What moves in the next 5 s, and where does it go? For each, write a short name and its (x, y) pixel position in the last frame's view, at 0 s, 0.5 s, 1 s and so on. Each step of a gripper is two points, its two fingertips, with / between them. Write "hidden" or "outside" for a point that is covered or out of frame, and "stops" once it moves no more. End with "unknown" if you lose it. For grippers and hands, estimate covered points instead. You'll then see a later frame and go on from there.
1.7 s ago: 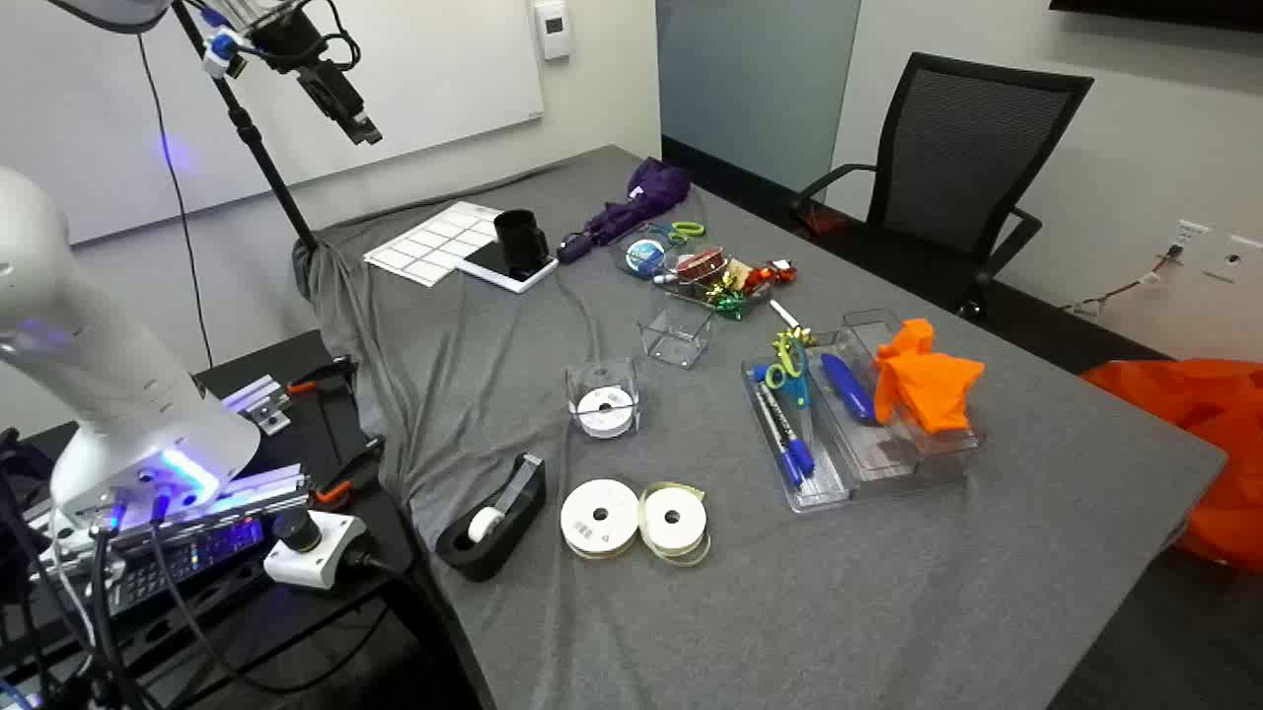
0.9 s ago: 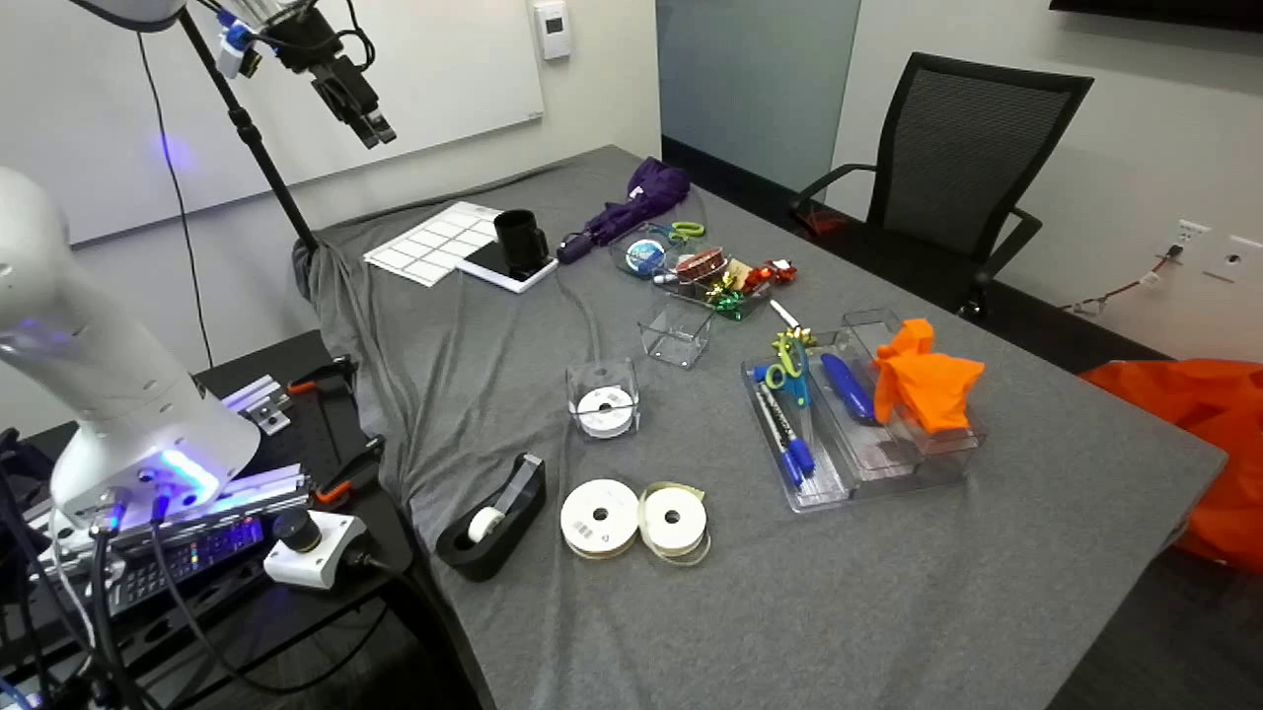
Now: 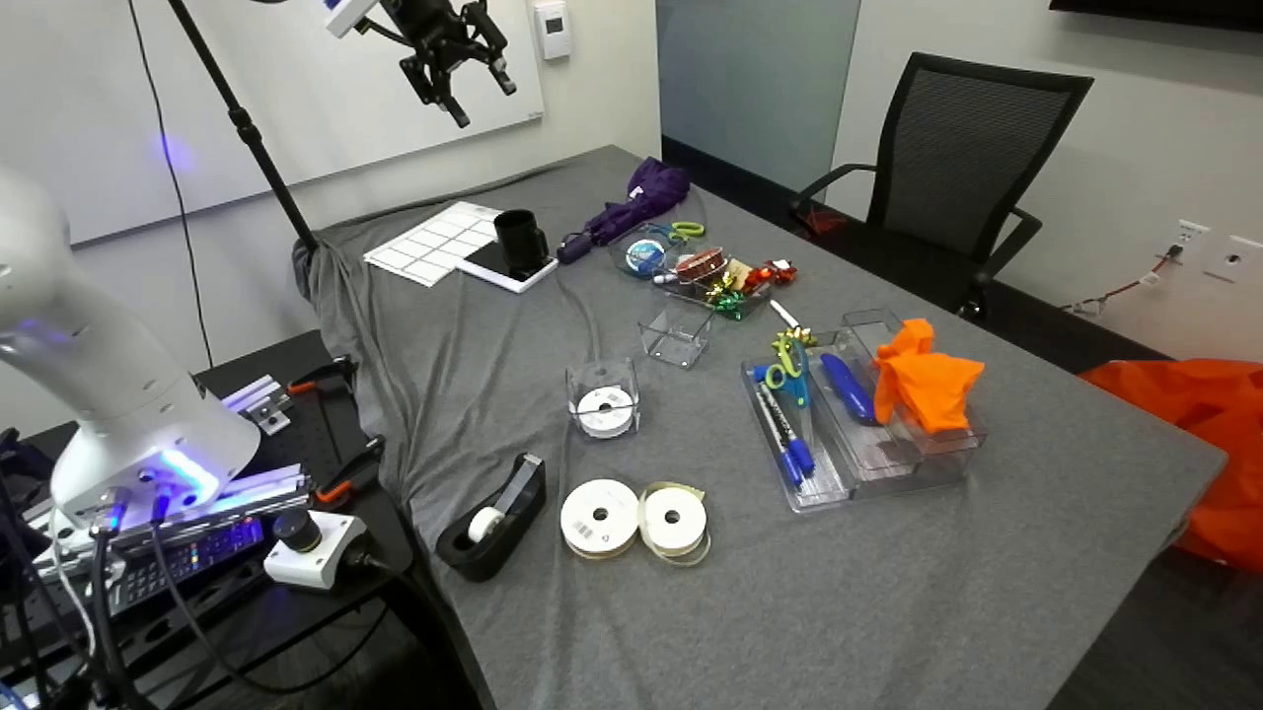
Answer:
gripper: (510, 89)/(467, 120) (513, 87)/(470, 120) (551, 106)/(502, 134) (567, 110)/(515, 132) (601, 106)/(552, 129) (601, 109)/(552, 131) (623, 163)/(586, 182) (646, 180)/(621, 207) (644, 196)/(618, 223) (644, 197)/(618, 224) (645, 229)/(622, 254)

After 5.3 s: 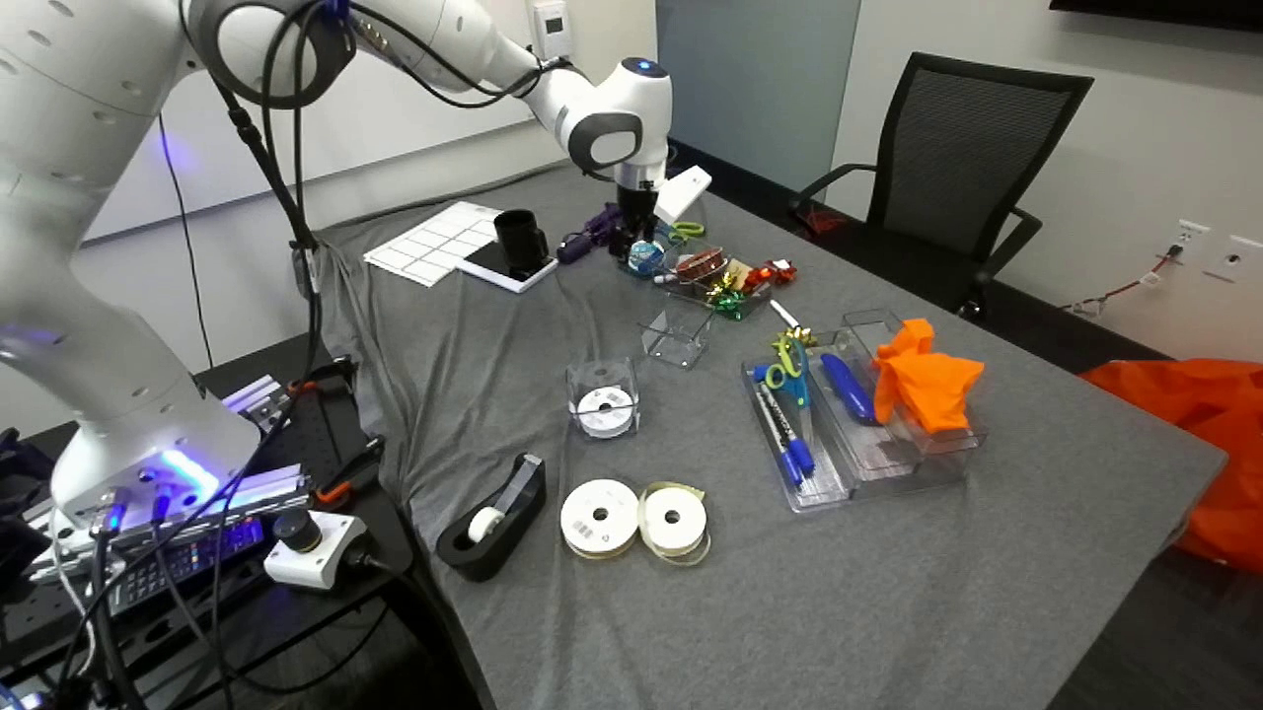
long clear plastic tray: (687, 272) (689, 271) (691, 271) (692, 270) (681, 274) (661, 291) (645, 301) (637, 303) (626, 300) (591, 304) (575, 314)
blue ribbon spool: (645, 256) (645, 256) (644, 255) (643, 255) (634, 264) (605, 292) (587, 310) (580, 314) (572, 314) (547, 322) (526, 335)
red ribbon spool: (699, 266) (701, 265) (703, 264) (704, 263) (697, 266) (678, 278) (663, 285) (654, 284) (639, 278) (610, 281) (594, 294)
cluster of shiny gift bows: (734, 288) (736, 287) (738, 285) (740, 284) (736, 286) (722, 292) (708, 296) (699, 292) (683, 282) (652, 279) (637, 290)
gripper: (648, 243)/(626, 268) (648, 259)/(632, 278) (645, 270)/(640, 275) (645, 270)/(644, 272) (637, 280)/(636, 282) (618, 306)/(618, 308) (603, 325)/(604, 327) (604, 322)/(604, 324) (592, 317)/(593, 319) (572, 325)/(574, 327) (551, 342)/(553, 343)

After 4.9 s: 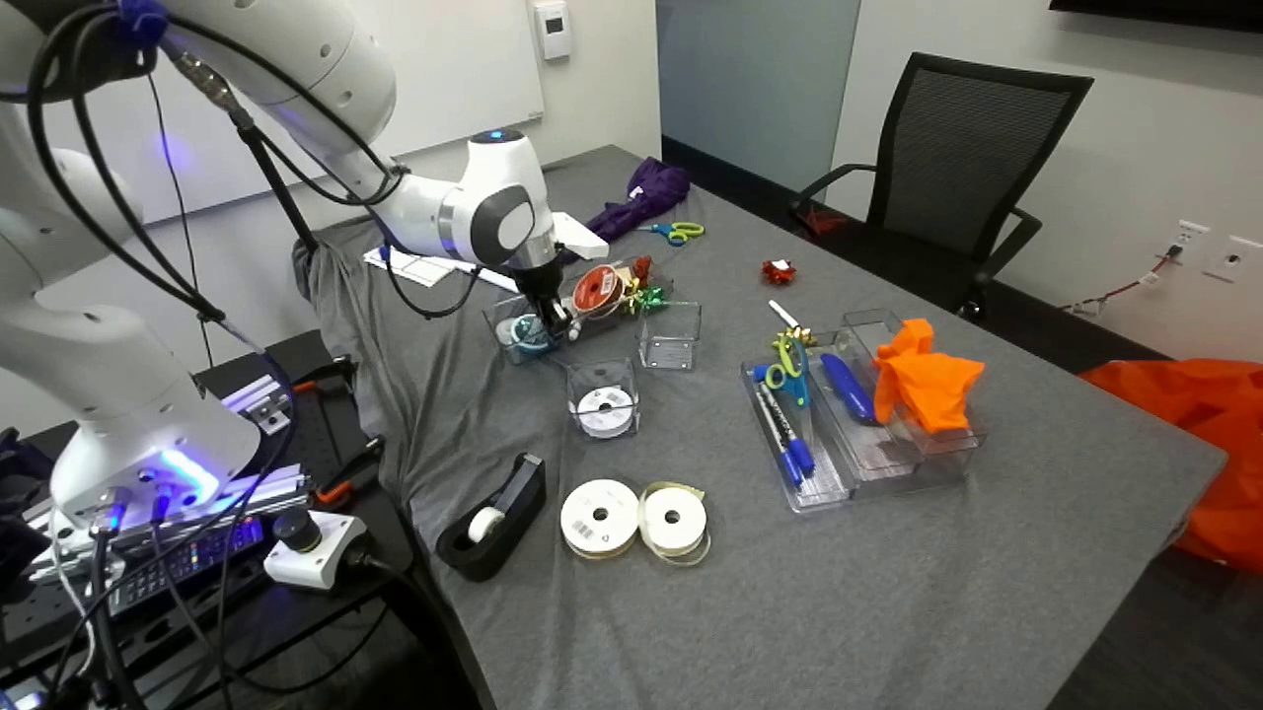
long clear plastic tray: (578, 312) (565, 319) (559, 320) stops
blue ribbon spool: (533, 333) (509, 339) (508, 332) stops
red ribbon spool: (596, 292) (587, 301) (583, 302) (572, 306) stops
cluster of shiny gift bows: (639, 288) (630, 297) (624, 301) stops
gripper: (557, 338)/(559, 340) (523, 362)/(534, 374) (492, 358)/(517, 381) (473, 349)/(501, 373) (469, 333)/(497, 356) (462, 304)/(488, 328) (458, 279)/(482, 304) (459, 278)/(482, 304) (473, 251)/(489, 284) (474, 269)/(482, 306) (476, 282)/(479, 319)

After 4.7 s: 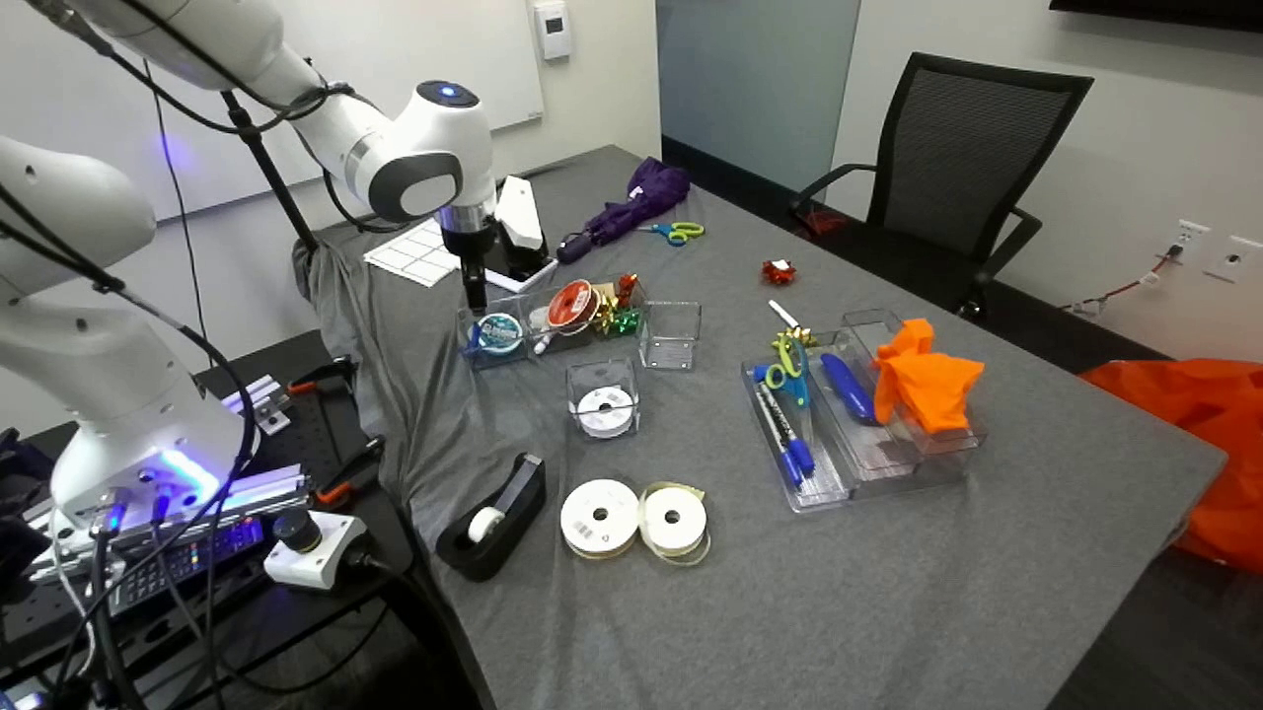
small blue marker cap: (474, 345) (474, 345) (474, 345) (474, 345) (475, 344) (477, 315) (473, 268) (473, 254) (486, 277) (487, 290) (487, 290)
gripper: (476, 273)/(482, 310) (477, 285)/(478, 322) (481, 295)/(479, 329) (479, 318)/(476, 346) (478, 334)/(477, 344) (478, 315)/(478, 315) (472, 261)/(472, 261) (460, 231)/(460, 232) (462, 229)/(467, 247) (465, 211)/(476, 249) (486, 195)/(499, 234)

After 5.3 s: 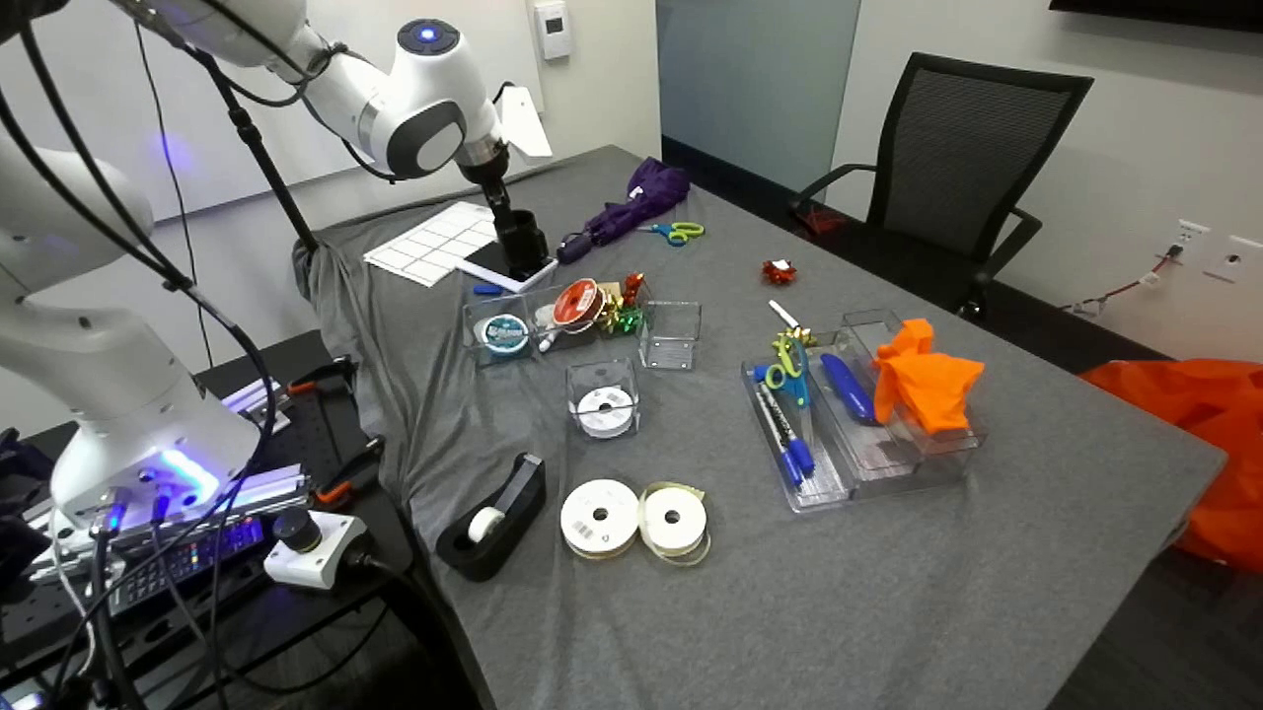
gripper: (497, 187)/(512, 225) (495, 223)/(509, 257) (478, 267)/(502, 292) (480, 302)/(509, 322) (480, 317)/(511, 334) (488, 322)/(521, 338) (508, 304)/(533, 314) (520, 299)/(526, 302) (498, 291)/(510, 305) (471, 257)/(483, 285) (472, 247)/(480, 275)

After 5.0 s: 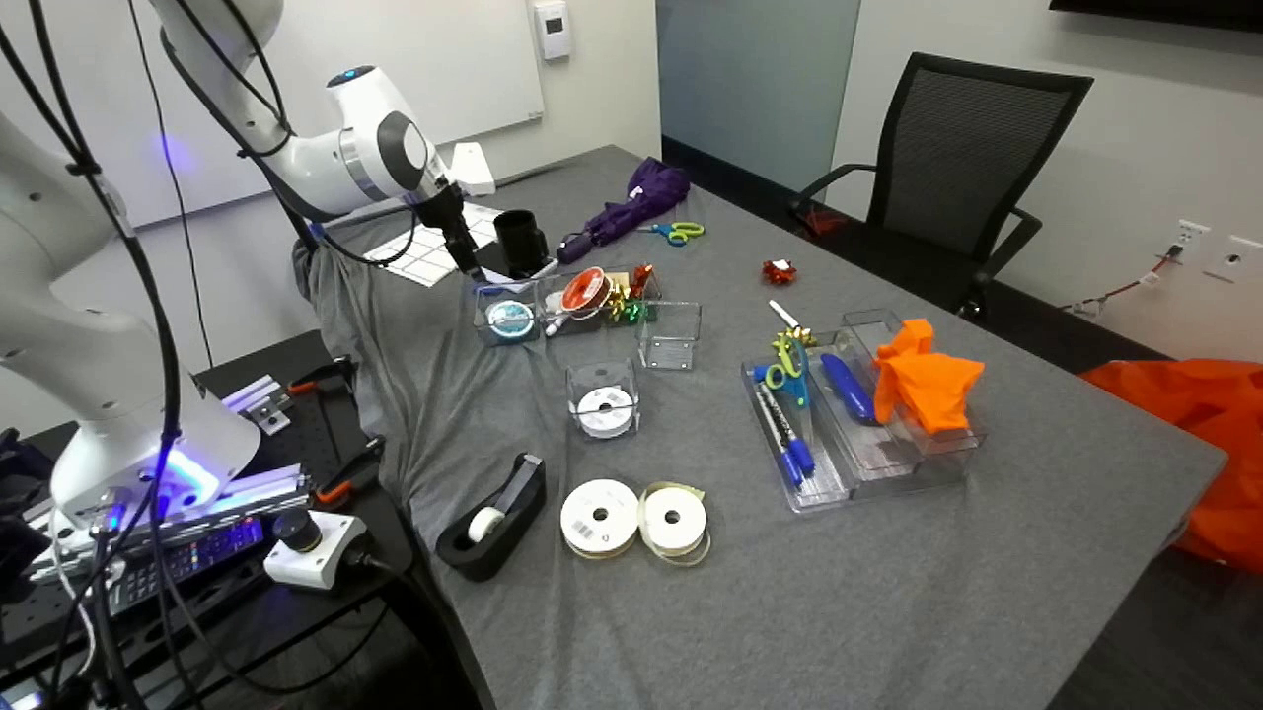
gripper: (472, 247)/(480, 275) (468, 265)/(473, 288) (433, 277)/(435, 285) (438, 270)/(452, 259) (460, 271)/(477, 253) (467, 267)/(488, 253) (476, 278)/(502, 271) (478, 281)/(506, 281) (481, 295)/(511, 298) (486, 303)/(516, 308) (495, 303)/(524, 309)

